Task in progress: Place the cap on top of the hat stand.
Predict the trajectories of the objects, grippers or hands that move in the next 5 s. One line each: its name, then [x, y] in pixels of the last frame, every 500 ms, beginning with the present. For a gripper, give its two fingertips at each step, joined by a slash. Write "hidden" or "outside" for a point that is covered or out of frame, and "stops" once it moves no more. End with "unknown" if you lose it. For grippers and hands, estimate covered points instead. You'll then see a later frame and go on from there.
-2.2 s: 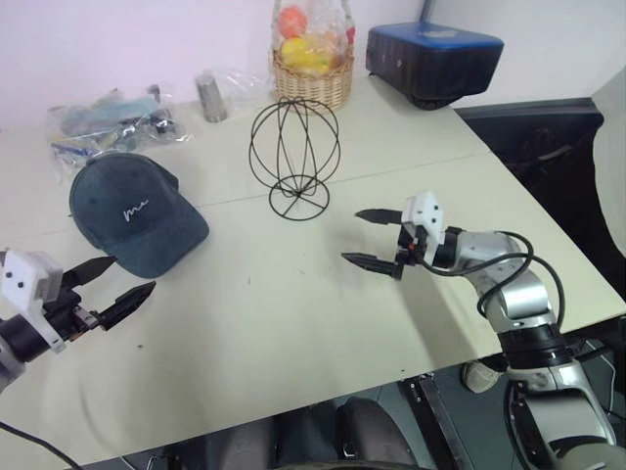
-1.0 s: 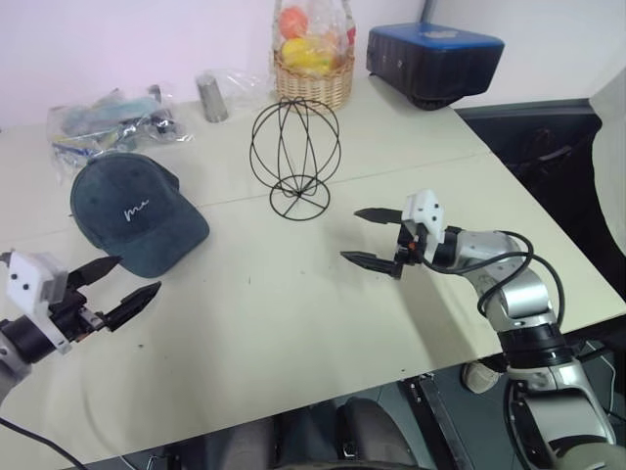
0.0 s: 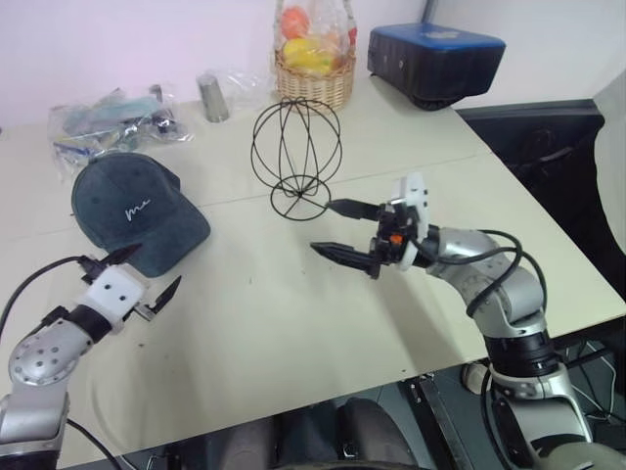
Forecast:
dark teal baseball cap: [138, 212] [138, 212] [136, 214] [134, 215] [140, 212] [146, 210] [151, 209] [151, 209] [147, 210] [141, 208] [135, 201]
left gripper: [142, 244]/[181, 275] [148, 243]/[185, 273] [142, 243]/[179, 271] [126, 249]/[166, 275] [121, 248]/[161, 275] [137, 246]/[174, 274] [152, 244]/[187, 273] [156, 235]/[189, 265] [148, 232]/[184, 261] [142, 240]/[167, 260] [130, 241]/[146, 253]
right gripper: [325, 204]/[310, 244] [323, 208]/[308, 248] [325, 208]/[309, 248] [327, 208]/[310, 247] [328, 208]/[311, 247] [327, 208]/[311, 248] [324, 213]/[310, 257] [311, 239]/[307, 289] [312, 244]/[312, 294] [312, 241]/[311, 290] [310, 238]/[308, 287]

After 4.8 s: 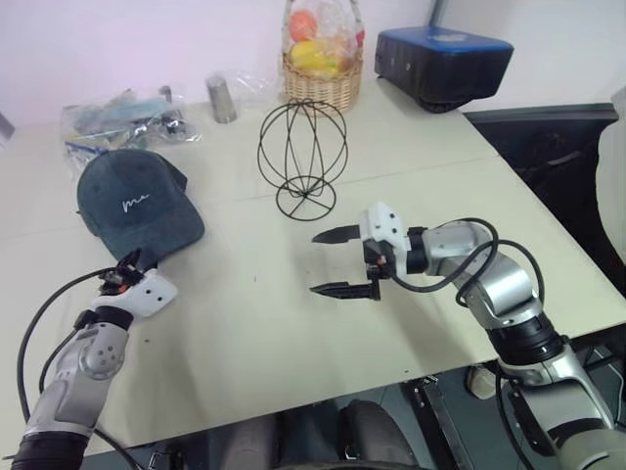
dark teal baseball cap: [138, 206] [131, 194] [132, 189] [130, 160] [138, 87] [177, 37] [229, 39] [280, 41] [309, 67] [309, 91] [307, 111]
left gripper: [140, 249]/[155, 259] [116, 229]/[134, 244] [124, 223]/[130, 229] [119, 199]/[125, 206] [114, 135]/[120, 142] [139, 85]/[144, 92] [182, 80]/[187, 88] [225, 75]/[229, 84] [257, 101]/[260, 110] [264, 125]/[266, 133] [270, 148]/[272, 157]
right gripper: [311, 240]/[309, 289] [309, 236]/[306, 285] [310, 231]/[306, 280] [310, 229]/[306, 278] [313, 226]/[308, 273] [331, 208]/[321, 252] [366, 173]/[347, 210] [402, 138]/[372, 167] [410, 134]/[378, 162] stops

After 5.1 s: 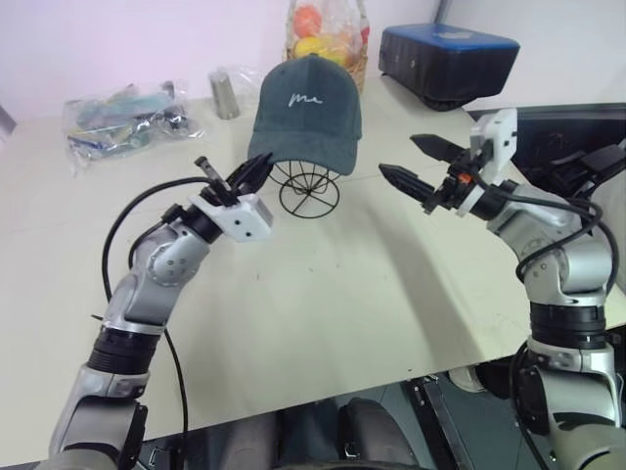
dark teal baseball cap: [307, 115] [314, 119] [313, 141] [312, 157] [315, 160] [317, 162] [319, 163] [316, 165] stops
left gripper: [272, 153]/[273, 162] [291, 167]/[292, 177] [288, 192]/[289, 202] [285, 208]/[286, 217] [290, 213]/[291, 223] [296, 218]/[297, 227] [303, 220]/[305, 233] [311, 227]/[321, 257] [297, 235]/[311, 270] [225, 239]/[257, 273] [202, 198]/[235, 235]
right gripper: [409, 137]/[378, 164] [410, 140]/[379, 169] [409, 143]/[378, 171] [408, 143]/[378, 171] [408, 143]/[378, 171] [408, 143]/[378, 171] [408, 143]/[378, 171] [407, 143]/[377, 171] [404, 146]/[375, 175] [399, 162]/[376, 195] [402, 168]/[380, 202]

